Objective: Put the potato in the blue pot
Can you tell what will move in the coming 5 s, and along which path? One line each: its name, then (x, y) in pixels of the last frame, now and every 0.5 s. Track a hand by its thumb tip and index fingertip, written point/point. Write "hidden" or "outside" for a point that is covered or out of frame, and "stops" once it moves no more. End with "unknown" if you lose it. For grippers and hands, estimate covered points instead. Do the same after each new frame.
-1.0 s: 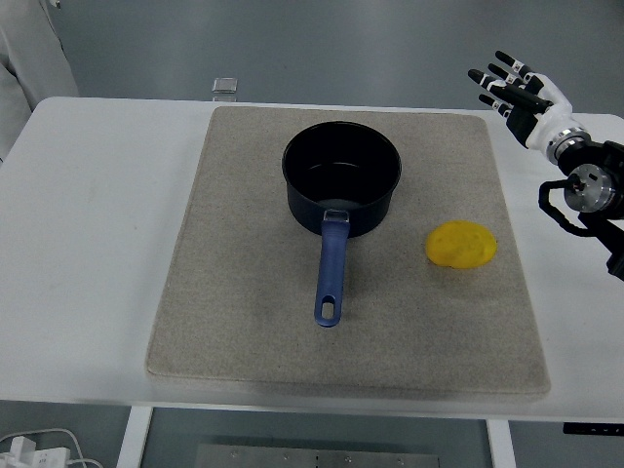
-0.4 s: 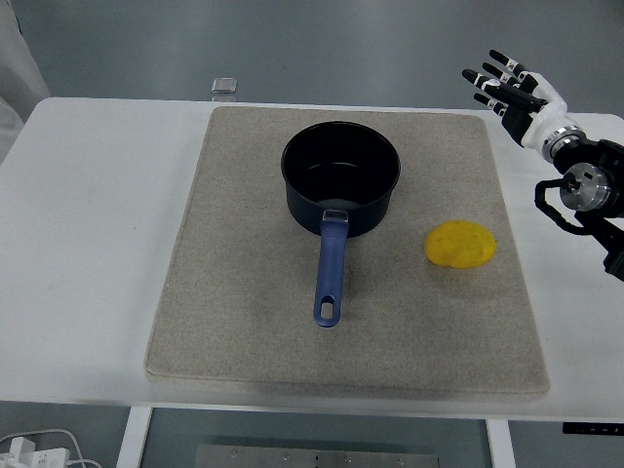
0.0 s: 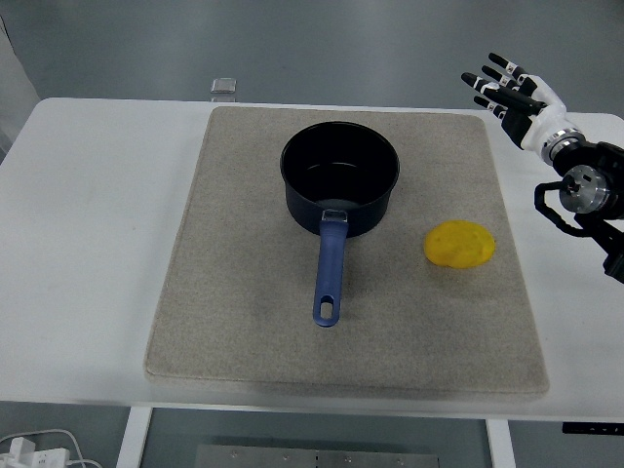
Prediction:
yellow potato: (459, 244) (459, 244) (459, 244) (459, 244) (459, 244) (459, 244) (459, 244) (459, 242) (456, 240) (457, 234) (483, 158)
black and white robot hand: (463, 76)/(490, 56) (460, 80)/(488, 57) (472, 101)/(487, 54) (492, 177)/(491, 112) (498, 247)/(483, 180) (470, 271)/(456, 206) (457, 273)/(442, 209) (458, 268)/(442, 208) (456, 263)/(440, 211) (456, 258)/(441, 208) (481, 183)/(469, 130)

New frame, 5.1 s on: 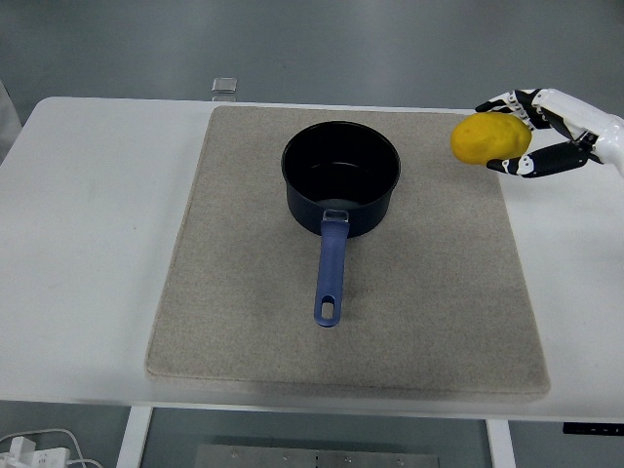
yellow potato: (490, 138) (487, 93) (364, 98) (337, 149) (335, 159) (338, 155) (337, 185) (337, 206) stops
black and white robot hand: (487, 164)/(477, 109) (483, 120)/(474, 61) (364, 122)/(349, 67) (337, 171)/(323, 121) (335, 180)/(323, 132) (337, 176)/(325, 117) (357, 141)/(349, 71) (429, 69)/(433, 21) (515, 31)/(534, 11) (533, 55)/(561, 32) (529, 64)/(558, 42)

